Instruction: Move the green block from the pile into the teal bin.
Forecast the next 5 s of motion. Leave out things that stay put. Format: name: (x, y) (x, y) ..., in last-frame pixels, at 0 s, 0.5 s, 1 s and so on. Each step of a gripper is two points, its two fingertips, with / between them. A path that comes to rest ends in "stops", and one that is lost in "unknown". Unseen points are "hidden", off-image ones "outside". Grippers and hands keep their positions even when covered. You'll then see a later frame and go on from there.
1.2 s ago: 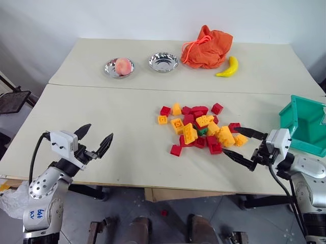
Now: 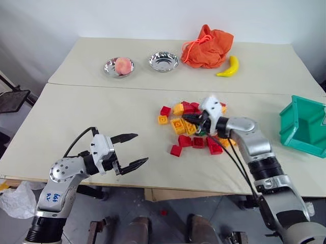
green block: (200, 130) (200, 129) (200, 129) (200, 129) (201, 127) (204, 123) (202, 119) (204, 117) (204, 117) (201, 118) (201, 118)
small red block: (221, 107) (219, 103) (220, 103) (220, 103) (221, 103) (222, 103) (218, 100) (217, 99) (217, 98) (216, 98) hidden
small red block: (198, 142) (198, 142) (198, 142) (198, 142) (199, 140) (203, 134) (198, 127) (198, 124) (197, 124) (195, 126) (195, 127)
small yellow block: hidden (211, 128) (212, 128) (214, 128) (214, 127) (218, 125) hidden hidden hidden hidden hidden
left gripper: (138, 135)/(149, 158) (142, 135)/(152, 158) (145, 135)/(154, 158) (143, 134)/(152, 156) (141, 133)/(150, 156) (140, 133)/(150, 156) (140, 132)/(151, 155) (140, 133)/(151, 156) (140, 133)/(151, 155) (143, 132)/(153, 155) (151, 131)/(160, 155)
right gripper: (182, 116)/(182, 117) (192, 127)/(192, 129) (214, 143)/(213, 146) (237, 142)/(231, 153) (221, 130)/(210, 148) (210, 126)/(196, 140) (208, 115)/(196, 127) (208, 112)/(197, 121) (208, 112)/(199, 119) (205, 113)/(196, 120) (203, 113)/(195, 119)

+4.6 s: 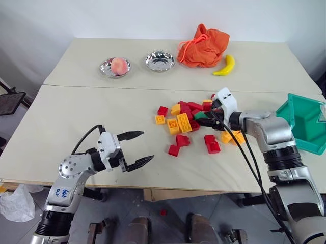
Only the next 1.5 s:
green block: (201, 118) (201, 118) (291, 88) hidden
left gripper: (144, 132)/(154, 156) (153, 130)/(162, 155) (182, 115)/(192, 146) (182, 117)/(192, 144)
right gripper: (204, 113)/(195, 121) (202, 113)/(196, 119) (294, 83)/(287, 89) (315, 106)/(314, 110)

